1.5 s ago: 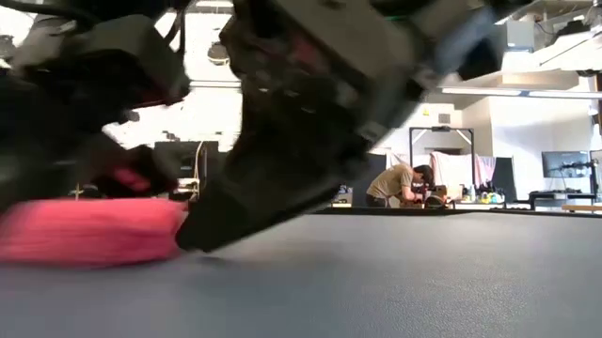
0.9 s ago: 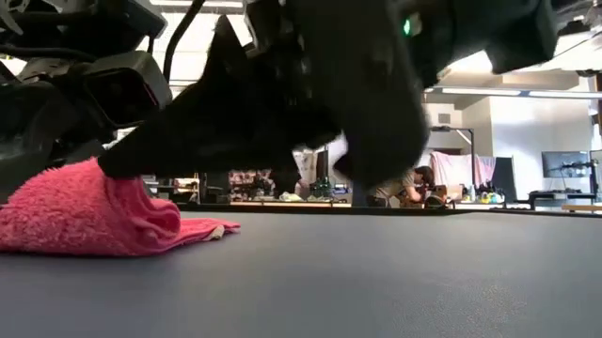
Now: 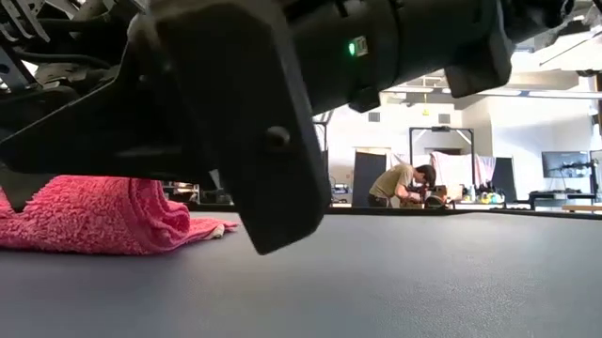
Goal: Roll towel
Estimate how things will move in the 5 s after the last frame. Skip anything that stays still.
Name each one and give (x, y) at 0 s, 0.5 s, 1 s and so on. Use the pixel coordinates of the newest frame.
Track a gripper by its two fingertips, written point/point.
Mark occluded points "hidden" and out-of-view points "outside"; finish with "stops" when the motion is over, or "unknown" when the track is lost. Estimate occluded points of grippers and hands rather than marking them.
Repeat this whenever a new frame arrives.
pink towel: (90, 216) (85, 216) (79, 216) (75, 216) (75, 216) (87, 230) (96, 232) (97, 226) (73, 225) stops
left gripper: (17, 212)/(39, 195) (37, 189)/(54, 177) (57, 167)/(68, 159) (69, 146)/(78, 141) (102, 95)/(120, 95) (53, 218)/(83, 218) (38, 222)/(70, 220) (12, 221)/(43, 214) (0, 211)/(14, 203) stops
right gripper: (0, 156)/(47, 150) (33, 184)/(68, 178) (66, 211)/(89, 207) (86, 228)/(102, 223) (86, 228)/(102, 223) (86, 227)/(102, 223) (98, 223)/(115, 216) (102, 121)/(102, 112) (97, 128)/(76, 109) (76, 179)/(81, 148) (54, 215)/(83, 177)

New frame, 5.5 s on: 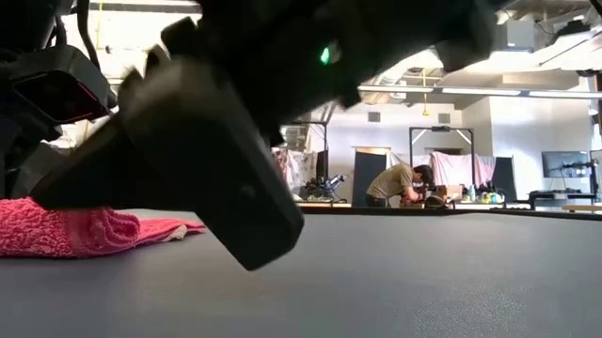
pink towel: (70, 228) (70, 227) (68, 228) (68, 227) (66, 220) (63, 211) (63, 208) (66, 211) (68, 212) (68, 212) (80, 218)
left gripper: (0, 208)/(17, 201) (0, 208)/(17, 201) (0, 210)/(9, 204) (0, 209)/(9, 201) (0, 196)/(9, 192) (0, 180)/(8, 180) (0, 171)/(8, 173) outside outside (24, 160)/(66, 174) (26, 208)/(55, 192)
right gripper: (32, 197)/(68, 167) (45, 223)/(70, 184) (85, 244)/(105, 214) (71, 233)/(90, 219) (74, 213)/(93, 211) (81, 190)/(102, 201) (89, 178)/(110, 196) (96, 181)/(116, 199) (99, 182)/(119, 201) (97, 184)/(119, 202) (95, 189)/(118, 206)

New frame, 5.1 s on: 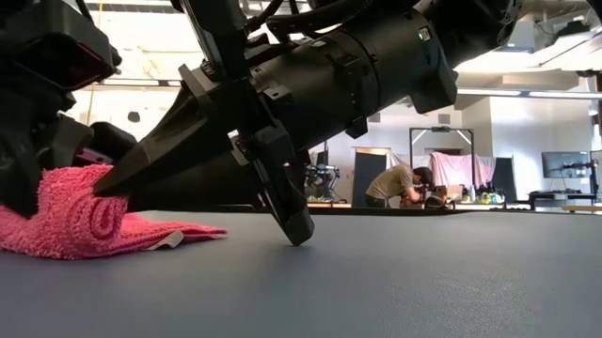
left gripper: (26, 218)/(53, 195) (6, 217)/(45, 195) (55, 210)/(88, 194) (52, 212)/(87, 196) (56, 192)/(92, 180) (69, 142)/(96, 139) (76, 110)/(96, 113) (54, 152)/(83, 151) (32, 194)/(69, 189) (23, 211)/(63, 204) (21, 210)/(61, 204)
right gripper: (94, 190)/(118, 207) (213, 238)/(185, 225) (105, 108)/(98, 99) (81, 180)/(93, 171) (89, 219)/(104, 214) (89, 221)/(104, 215) (87, 215)/(101, 209) (73, 182)/(87, 175) (60, 149)/(72, 140) (61, 154)/(72, 142) (71, 184)/(81, 168)

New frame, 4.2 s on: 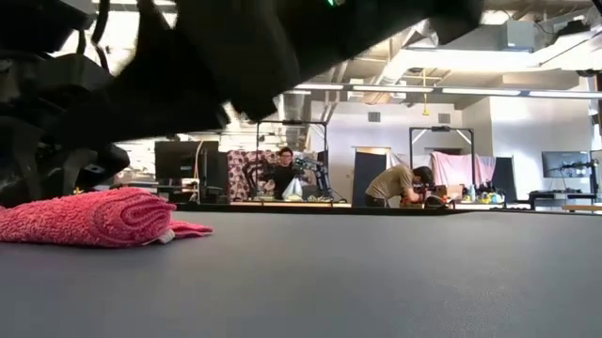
pink towel: (96, 220) (91, 221) (86, 222) (81, 223) (74, 218) (82, 220) (93, 222) (91, 221) (84, 222) (80, 225) (79, 226)
left gripper: (24, 211)/(64, 205) (22, 211)/(62, 204) (20, 210)/(60, 203) (19, 209)/(58, 203) (5, 204)/(44, 197) (0, 205)/(30, 199) (0, 208)/(22, 202) (0, 208)/(21, 201) (0, 208)/(21, 202) (0, 208)/(21, 203) (0, 191)/(21, 187)
right gripper: (55, 136)/(66, 127) (65, 166)/(76, 152) (75, 196)/(85, 178) (85, 225)/(95, 204) (77, 231)/(92, 218) (104, 228)/(117, 218) (109, 206)/(118, 193) (75, 200)/(89, 174) (80, 236)/(101, 194) (77, 246)/(99, 218) (68, 236)/(89, 221)

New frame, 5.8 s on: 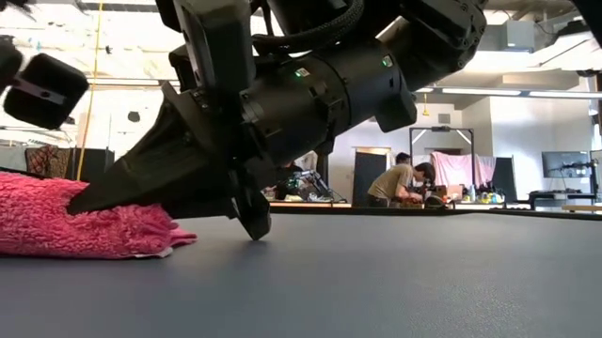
pink towel: (79, 219) (79, 219) (79, 219) (79, 219) (79, 219) (78, 218) (77, 215) (75, 211) (66, 210) stops
right gripper: (68, 207)/(98, 214) (65, 206)/(96, 214) (65, 206)/(96, 214) (63, 208)/(96, 215) (63, 207)/(96, 214) (62, 203)/(97, 211) (63, 193)/(102, 205) (80, 168)/(131, 186) (125, 132)/(162, 146) (9, 111)/(42, 122) (38, 169)/(68, 165)

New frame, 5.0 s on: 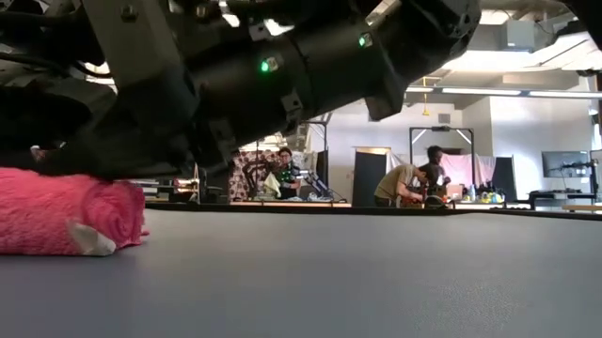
pink towel: (68, 213) (70, 222) (68, 218) (68, 218) (68, 218) (70, 217) (74, 216) (62, 208) (51, 176) (49, 155) (39, 178)
left gripper: (0, 178)/(11, 178) (0, 192)/(24, 192) (0, 169)/(24, 175) (30, 94)/(47, 97) (41, 103)/(55, 112) (28, 160)/(52, 160) (9, 210)/(47, 188) (1, 205)/(28, 182) (14, 163)/(24, 147) (32, 155)/(39, 139) (28, 183)/(34, 167)
right gripper: (38, 169)/(68, 165) (94, 201)/(105, 207) (96, 201)/(107, 207) (97, 201)/(109, 208) (98, 201)/(109, 208) (112, 181)/(125, 188) (136, 149)/(151, 153) (202, 96)/(215, 99) (271, 56)/(280, 60) (303, 36)/(311, 44) (322, 6)/(329, 16)

